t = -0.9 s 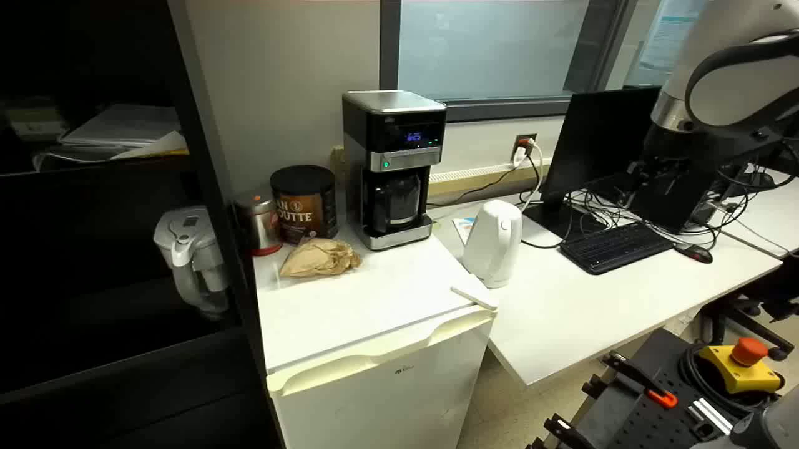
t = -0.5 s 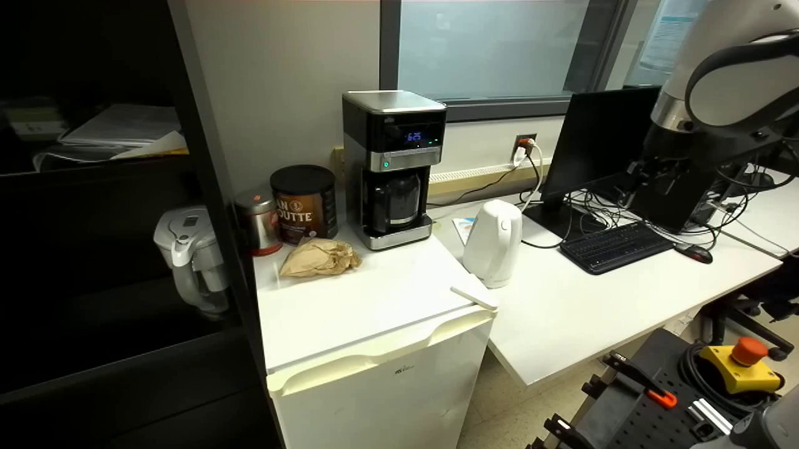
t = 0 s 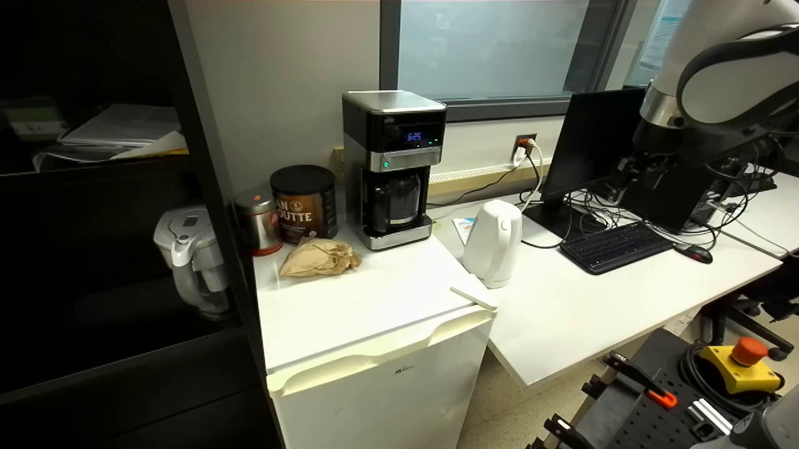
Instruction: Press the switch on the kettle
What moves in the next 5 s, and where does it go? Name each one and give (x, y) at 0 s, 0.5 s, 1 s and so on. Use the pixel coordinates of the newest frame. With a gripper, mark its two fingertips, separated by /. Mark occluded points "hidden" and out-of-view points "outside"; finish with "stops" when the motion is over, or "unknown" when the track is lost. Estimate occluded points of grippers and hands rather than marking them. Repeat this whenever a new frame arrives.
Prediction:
gripper: (648, 185)/(615, 199) (606, 174)/(581, 193) (562, 182)/(553, 191) (538, 195)/(538, 195) (529, 205)/(529, 206) (521, 209)/(521, 209) (512, 212)/(512, 213) (507, 216)/(507, 216) stops

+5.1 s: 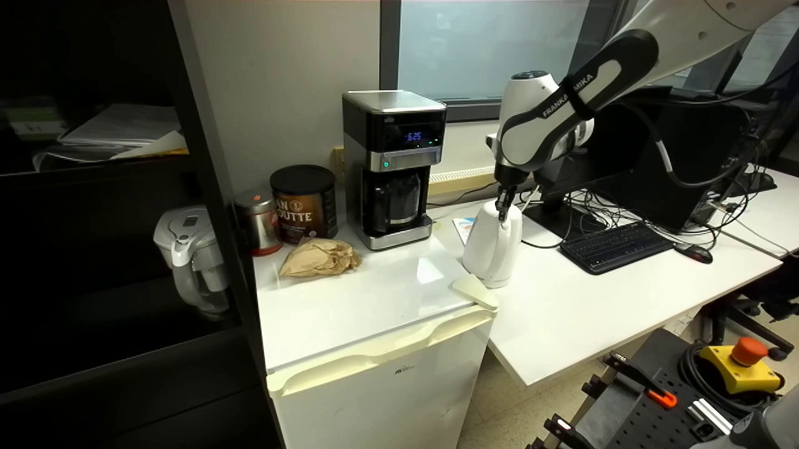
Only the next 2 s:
gripper: (503, 218)/(503, 219) (502, 215)/(502, 215) (509, 205)/(509, 205) (522, 208)/(522, 209) (536, 214)/(536, 214)

